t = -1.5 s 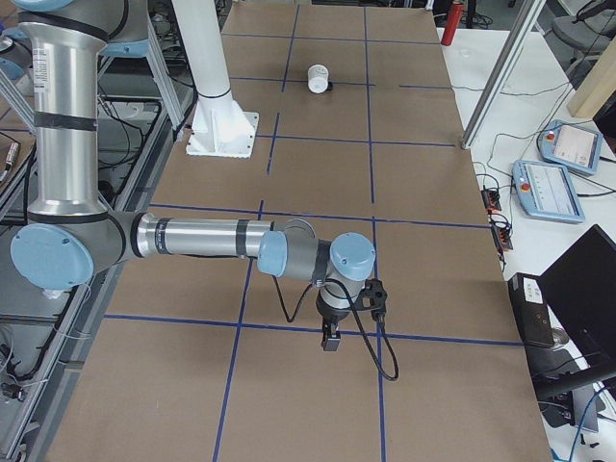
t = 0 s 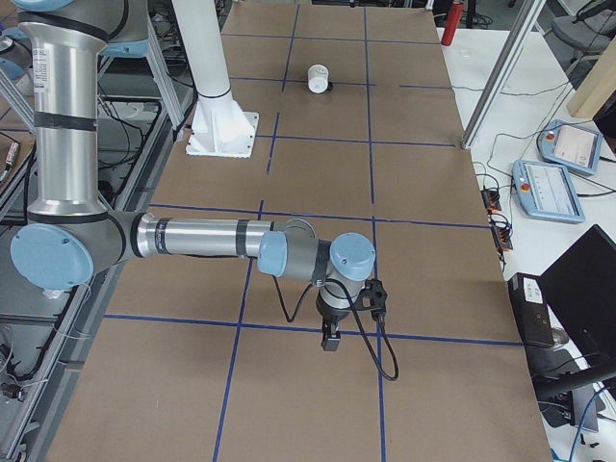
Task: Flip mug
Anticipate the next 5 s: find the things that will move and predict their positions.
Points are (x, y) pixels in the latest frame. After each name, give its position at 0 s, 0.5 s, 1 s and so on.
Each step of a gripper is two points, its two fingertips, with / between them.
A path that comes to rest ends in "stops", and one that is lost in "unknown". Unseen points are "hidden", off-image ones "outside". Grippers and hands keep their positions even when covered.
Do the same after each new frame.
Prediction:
robot's left gripper: (354, 11)/(348, 18) (342, 43)/(340, 48) (328, 58)/(329, 60) (320, 66)/(323, 63) (318, 69)/(320, 63) (319, 77)/(320, 70) (317, 80)/(318, 73) (317, 80)/(318, 73) (317, 82)/(318, 76) (315, 81)/(316, 81) (317, 83)/(317, 83)

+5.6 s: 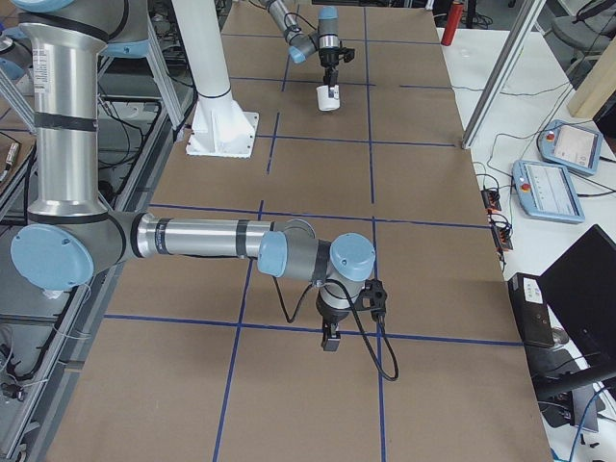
white mug: (328, 97) (335, 105) (335, 115) (331, 122) (325, 127) stops
robot's left gripper: (330, 103)/(330, 103) (338, 114)/(338, 115) (335, 127)/(336, 127) (326, 136)/(326, 136) (322, 138)/(323, 140) (325, 125)/(330, 134) (331, 93)/(336, 102) (350, 61)/(350, 71) (359, 25)/(354, 36) (350, 0)/(345, 10) outside/(338, 1)

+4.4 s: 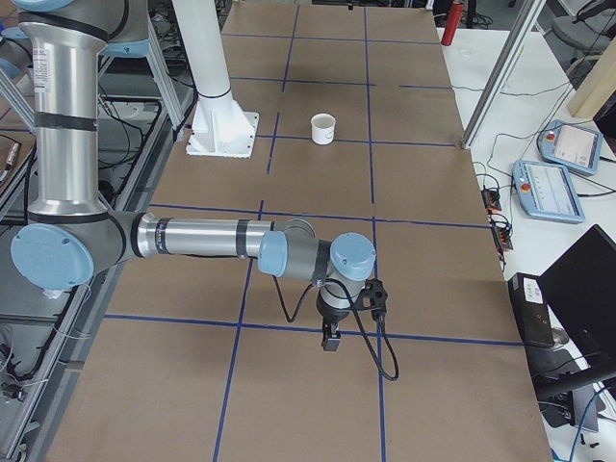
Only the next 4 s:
robot's left gripper: (353, 5)/(347, 15) outside/(339, 1) stops

